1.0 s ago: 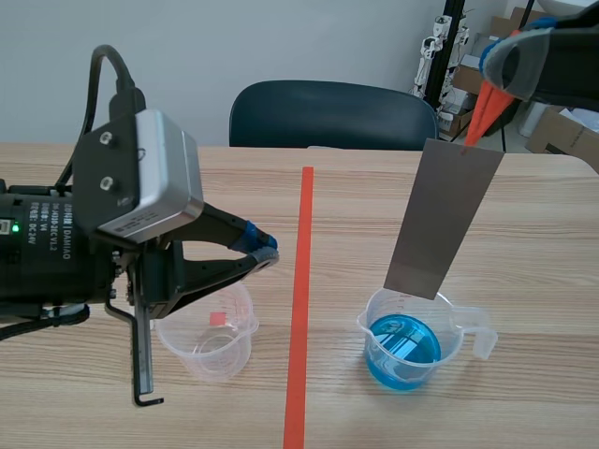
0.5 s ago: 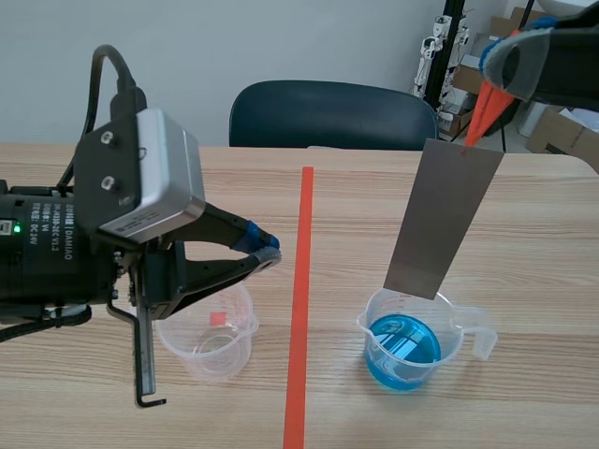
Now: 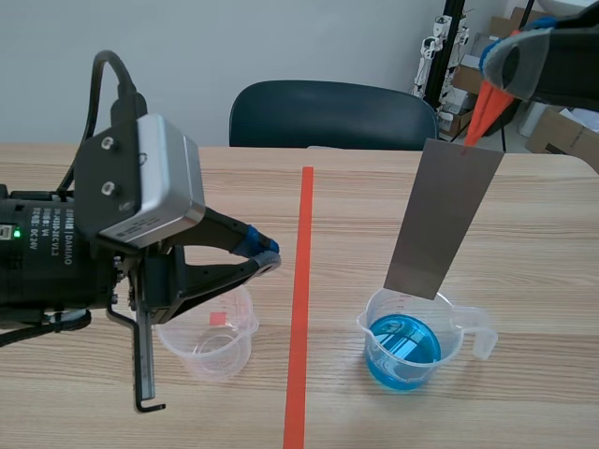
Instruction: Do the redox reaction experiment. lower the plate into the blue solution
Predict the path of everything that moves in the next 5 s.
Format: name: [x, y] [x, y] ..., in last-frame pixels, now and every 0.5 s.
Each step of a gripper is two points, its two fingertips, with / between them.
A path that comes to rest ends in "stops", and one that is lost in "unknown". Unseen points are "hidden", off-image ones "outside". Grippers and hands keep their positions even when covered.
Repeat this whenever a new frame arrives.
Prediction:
grey metal plate: [440, 217] [441, 221] [444, 228] [458, 229] [473, 224] [472, 222] [451, 242] [437, 268] [425, 295] [417, 315] [418, 321]
red plastic clip: [493, 93] [492, 98] [492, 108] [509, 113] [526, 121] [529, 119] [511, 146] [487, 183] [462, 221] [446, 248] [443, 255]
robot's left gripper: [273, 261]/[273, 261] [257, 290]/[257, 290] [134, 338]/[134, 338] outside outside outside outside [116, 435]/outside [110, 422]/outside [123, 437]/outside [123, 437]/outside
robot's right gripper: [507, 53]/[507, 52] [506, 59]/[505, 58] [504, 68]/[504, 67] [530, 65]/[530, 64] [538, 95]/[538, 94] [541, 89]/[541, 88] [528, 118]/[528, 116] [500, 153]/[500, 151] [476, 185]/[476, 183] [452, 230]/[452, 228] [452, 237]/[452, 236]

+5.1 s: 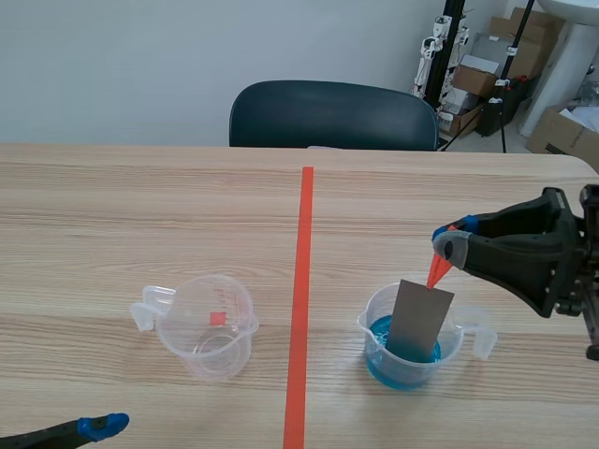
red plastic clip: [443, 256] [450, 246] [450, 251] [450, 252] [450, 252] [450, 254] stops
robot's right gripper: [448, 238]/[449, 236] [455, 227]/[455, 225] [455, 232]/[455, 230] [455, 233]/[455, 231] [454, 233]/[455, 231] [454, 239]/[454, 237] stops

